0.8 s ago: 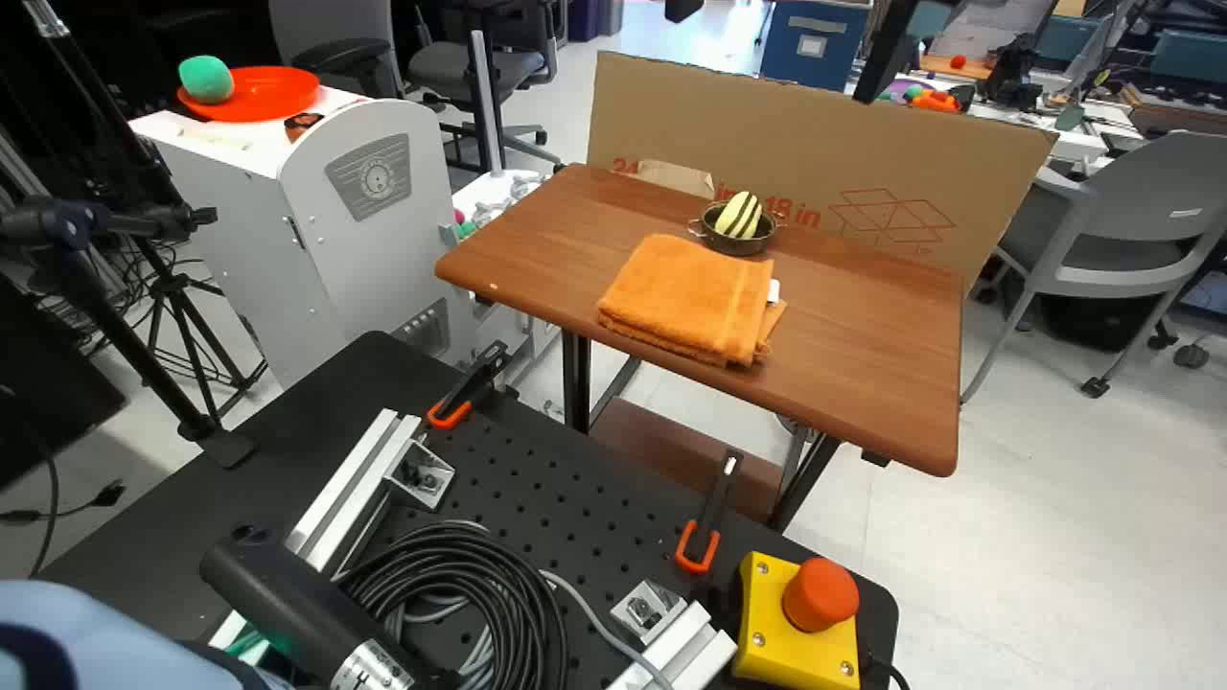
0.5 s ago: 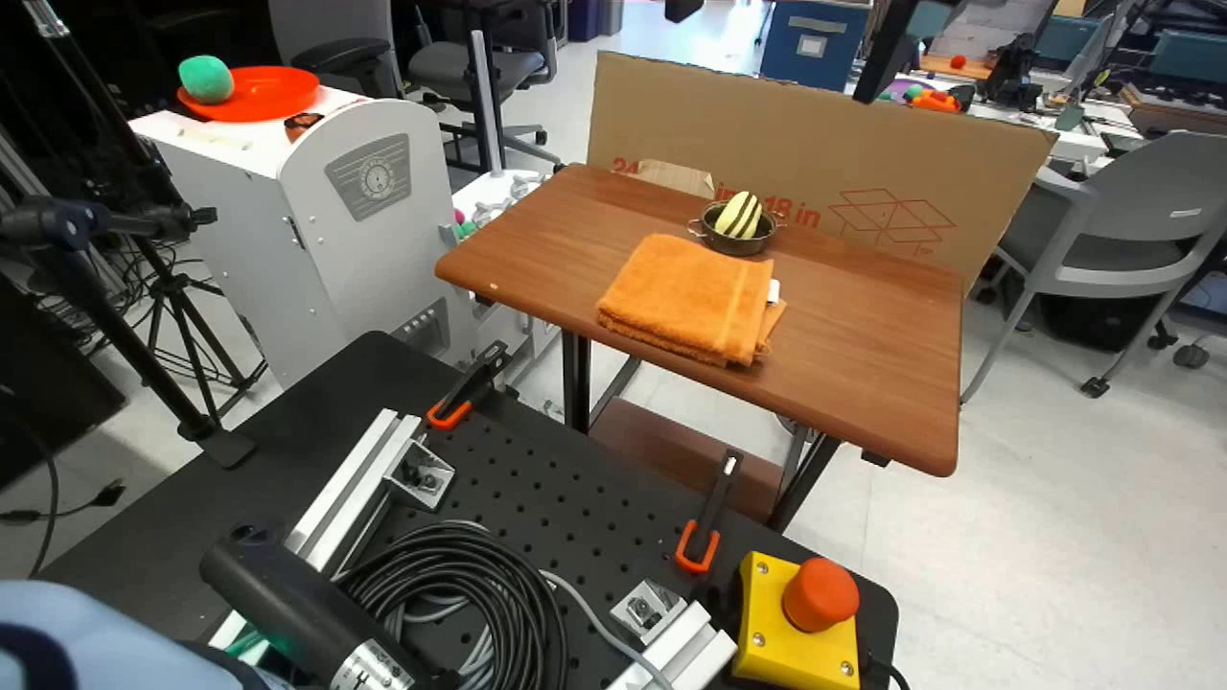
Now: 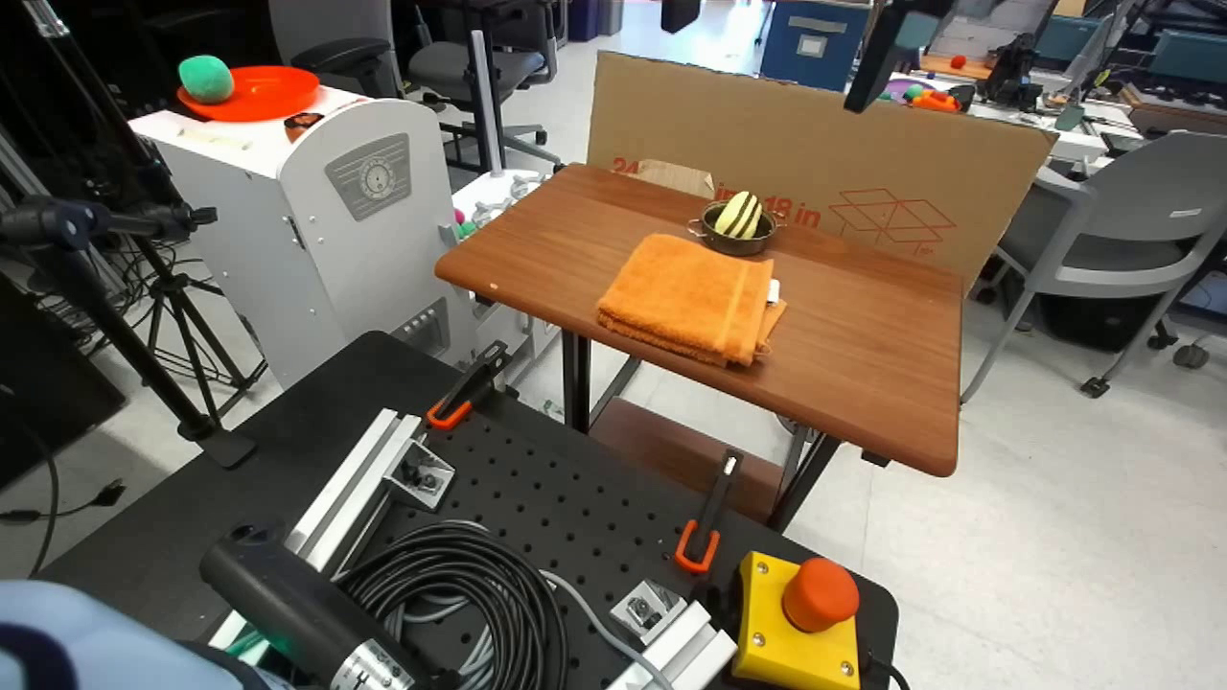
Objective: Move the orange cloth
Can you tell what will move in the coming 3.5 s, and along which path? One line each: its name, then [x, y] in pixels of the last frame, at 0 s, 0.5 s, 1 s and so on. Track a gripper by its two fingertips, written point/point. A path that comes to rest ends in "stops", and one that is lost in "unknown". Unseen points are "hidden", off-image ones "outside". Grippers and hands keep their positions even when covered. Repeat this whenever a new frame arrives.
folded orange cloth: [690, 299] [690, 299] [690, 299] [690, 299] [663, 295] [559, 266] [523, 259] [522, 257]
gripper: [857, 101]/[688, 34] [789, 182]/[670, 139] [777, 251]/[683, 224] [765, 291]/[686, 271] [694, 330]/[624, 315] [592, 303]/[524, 290] [558, 291]/[491, 280] [579, 216]/[509, 202]

